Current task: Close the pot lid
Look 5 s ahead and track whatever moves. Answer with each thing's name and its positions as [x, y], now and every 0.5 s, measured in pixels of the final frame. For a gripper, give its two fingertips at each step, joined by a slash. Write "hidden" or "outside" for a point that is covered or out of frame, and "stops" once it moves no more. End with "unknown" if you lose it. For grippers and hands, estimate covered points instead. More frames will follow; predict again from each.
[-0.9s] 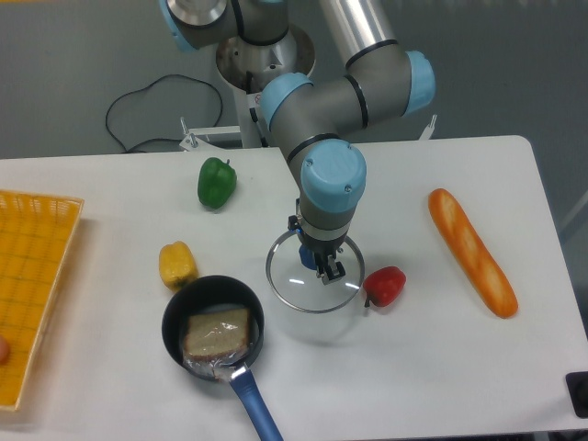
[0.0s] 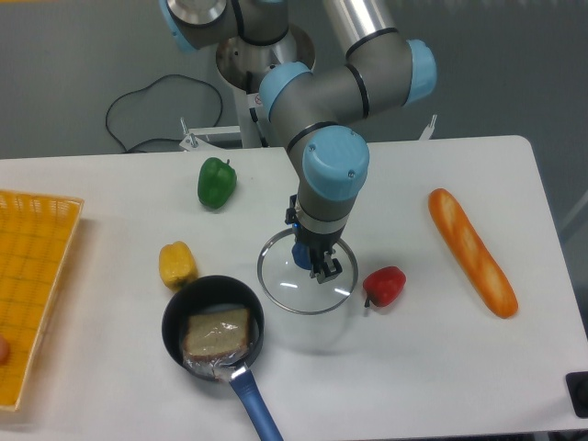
glass lid with blue knob: [307, 271] [287, 279] [248, 291] [214, 302] [206, 302] [202, 308] [200, 311] [198, 313] stops
gripper: [313, 268]/[303, 246] [296, 272]/[285, 250] [243, 285]/[230, 264] [215, 298]/[204, 277] [210, 298]/[199, 277] [205, 304]/[194, 283] [205, 307]/[194, 286] [202, 308]/[191, 286] [197, 312]/[187, 290] stops

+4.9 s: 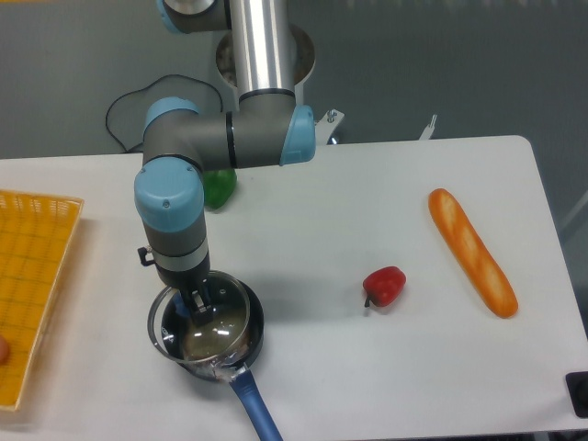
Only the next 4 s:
gripper: [197, 316]/[187, 293] [198, 322]/[188, 300] [199, 321]/[188, 298] [199, 321]/[188, 298] [202, 320]/[190, 294] [204, 325]/[188, 287] [206, 327]/[186, 282] [227, 300]/[204, 257] [269, 255]/[252, 208]

